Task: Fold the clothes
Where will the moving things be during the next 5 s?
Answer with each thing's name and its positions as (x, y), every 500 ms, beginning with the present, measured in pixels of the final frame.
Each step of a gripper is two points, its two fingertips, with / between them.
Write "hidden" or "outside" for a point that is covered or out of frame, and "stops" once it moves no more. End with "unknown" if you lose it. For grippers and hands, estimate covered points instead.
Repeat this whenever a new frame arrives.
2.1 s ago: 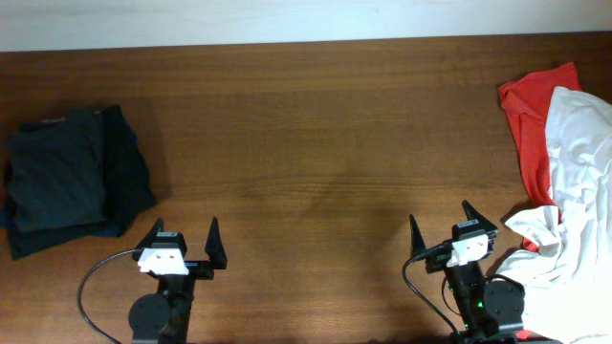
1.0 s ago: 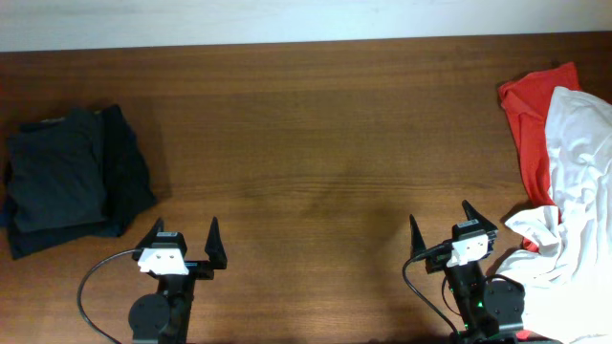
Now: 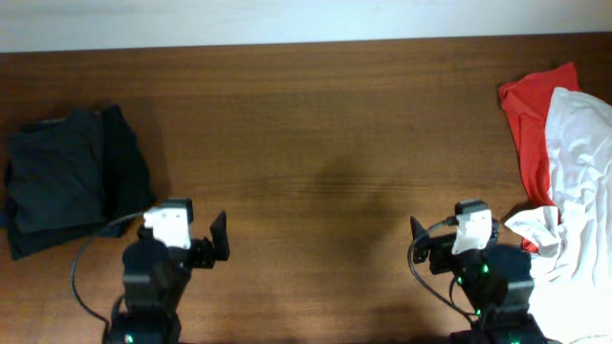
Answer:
white t-shirt with robot print: (572, 234) (572, 234) (573, 230) (550, 216) (427, 217) (413, 212) (391, 203) (295, 162) (271, 155) stops
robot's left gripper: (172, 212)/(221, 213) (174, 203)/(222, 202) (176, 204)/(223, 203) (176, 203)/(223, 202) (176, 203)/(223, 202) (206, 204)/(247, 207) (301, 215)/(307, 215) (153, 130)/(190, 111) (230, 234)/(260, 224) (235, 241)/(236, 241) (234, 243)/(236, 242)
robot's right gripper: (413, 219)/(460, 208) (480, 197)/(525, 217) (513, 222)/(513, 222) (595, 99)/(596, 100) (347, 122)/(349, 119) (435, 125)/(486, 127) (455, 130)/(507, 136) (454, 130)/(505, 137) (444, 152)/(492, 160) (387, 201)/(415, 203) (402, 194)/(402, 194)

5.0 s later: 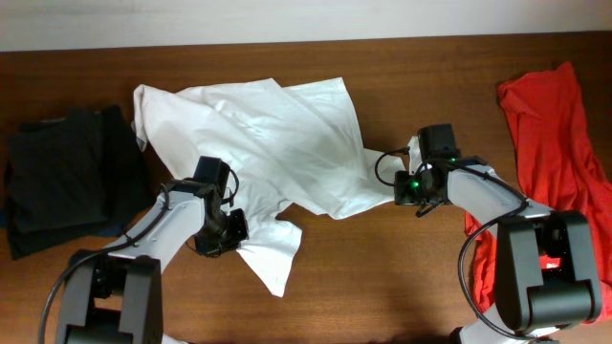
white t-shirt with robot print: (269, 157) (299, 157) (323, 153) (322, 134) (324, 128) (329, 131) (280, 150) (296, 168) (292, 13) (330, 158) (321, 154)
robot's left gripper: (234, 243)/(236, 242) (217, 251)/(252, 240) (224, 203)/(239, 197) (179, 152)/(219, 138) (221, 153)/(245, 149) (236, 164)/(236, 164) (107, 113)/(107, 113) (92, 90)/(92, 90) outside (219, 217)/(219, 217) (206, 205)/(207, 205)
robot's right gripper: (402, 194)/(402, 194) (491, 140)/(491, 140) (496, 151)/(496, 151) (496, 152)/(496, 152) (495, 154)/(496, 154) (494, 156)/(494, 156) (535, 118)/(536, 118) (548, 77)/(548, 77) outside (474, 189)/(474, 189) (483, 190)/(483, 190)

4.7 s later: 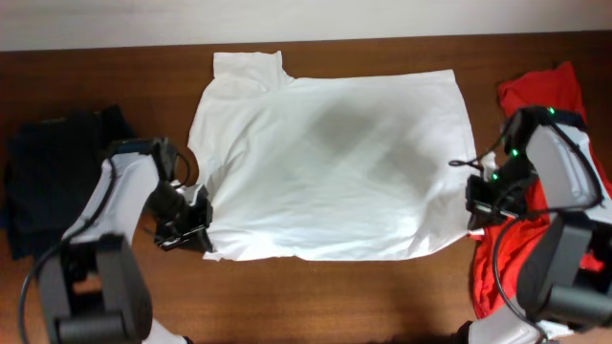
white t-shirt with robot print: (327, 162) (318, 149) (314, 147) (314, 147) (315, 146) (318, 141) (318, 141) (318, 141) (318, 141) (302, 158) (302, 158)
robot's left gripper: (210, 247)/(210, 247) (204, 181)/(205, 181) (198, 181)/(213, 169) (229, 196)/(257, 190) (259, 212)/(262, 212) (226, 124)/(256, 126) (210, 169)/(233, 163) (196, 128)/(205, 125) (196, 202)/(212, 196) (181, 222)/(184, 222) (179, 224)/(185, 222)
robot's right gripper: (469, 227)/(469, 227) (479, 172)/(480, 172) (445, 138)/(474, 146) (444, 184)/(453, 186) (444, 185)/(453, 187) (444, 185)/(453, 188) (444, 185)/(453, 188) (444, 185)/(453, 188) (444, 185)/(453, 188) (445, 187)/(453, 189) (430, 186)/(443, 189)

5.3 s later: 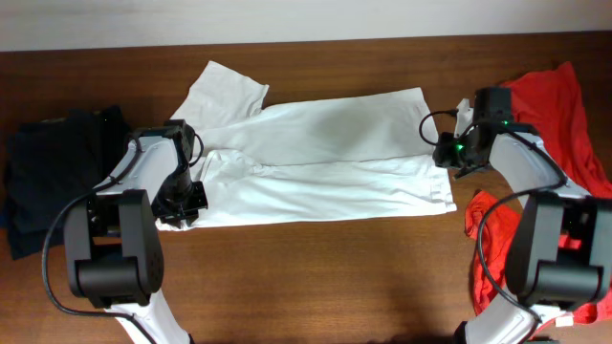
white t-shirt with robot print: (302, 158) (302, 155) (301, 153) (306, 163) (317, 182) (327, 199) (327, 199) (307, 188) (302, 188) (310, 209) (300, 217)
robot's left gripper: (180, 223)/(186, 221) (181, 221)/(187, 220) (181, 220)/(188, 218) (183, 243)/(185, 243) (188, 226)/(208, 218) (163, 192)/(183, 183) (219, 123)/(238, 123) (197, 100)/(197, 100) (203, 110)/(203, 110) (183, 189)/(183, 189) (174, 207)/(204, 198)
robot's right gripper: (433, 156)/(447, 159) (431, 159)/(431, 159) (432, 167)/(450, 170) (481, 243)/(481, 243) (484, 243)/(484, 243) (473, 207)/(505, 223) (469, 180)/(503, 195) (444, 115)/(478, 123) (414, 114)/(418, 114) (463, 176)/(464, 176) (453, 207)/(488, 213)

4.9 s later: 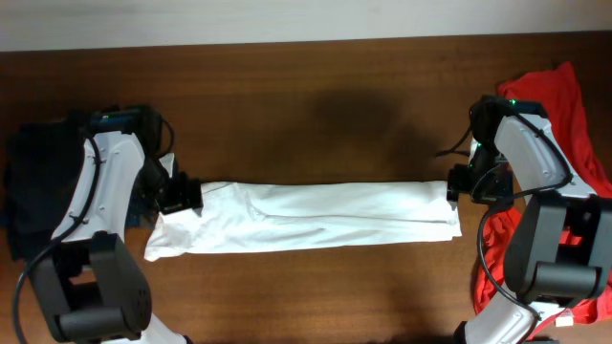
white t-shirt with robot print: (300, 217) (300, 217) (300, 217) (299, 217) (295, 216) (291, 216) (289, 216) (285, 217) (281, 219) (285, 219) (290, 218)
robot's left gripper: (157, 225)/(199, 212) (225, 187)/(247, 185) (204, 190)/(224, 186) (202, 192)/(223, 188) (185, 194)/(206, 187) (178, 201)/(212, 190) (178, 218)/(216, 206) (177, 218)/(218, 206) (177, 219)/(218, 206) (157, 216)/(199, 206) (203, 206)/(208, 204)
robot's right gripper: (454, 209)/(487, 214) (442, 209)/(483, 216) (432, 212)/(471, 216) (447, 217)/(447, 217) (352, 190)/(352, 190) (339, 190)/(374, 185) (303, 214)/(335, 203) (330, 234)/(330, 233) (310, 239)/(334, 231) (366, 197)/(399, 195) (376, 200)/(411, 197)

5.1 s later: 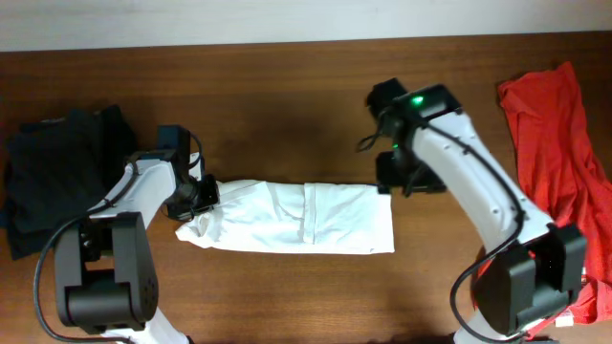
white t-shirt with robot print: (291, 218) (297, 221) (305, 219) (309, 221) (314, 224) (314, 224) (199, 122) (93, 151) (62, 173) stops
robot's left gripper: (206, 205)/(208, 204) (270, 176)/(272, 176) (343, 208)/(365, 213) (257, 163)/(279, 164) (242, 210)/(262, 210) (311, 183)/(331, 188) (223, 102)/(224, 102) (80, 134)/(81, 134) (2, 142)/(36, 111) (185, 142)/(230, 135) (173, 195)/(227, 200)
robot's right gripper: (389, 194)/(424, 193) (453, 181)/(491, 186) (451, 180)/(492, 185) (326, 238)/(346, 235) (388, 207)/(412, 200) (416, 184)/(446, 180) (417, 185)/(448, 181) (418, 186)/(448, 182) (418, 186)/(448, 182) (391, 199)/(435, 200) (436, 214)/(490, 211)

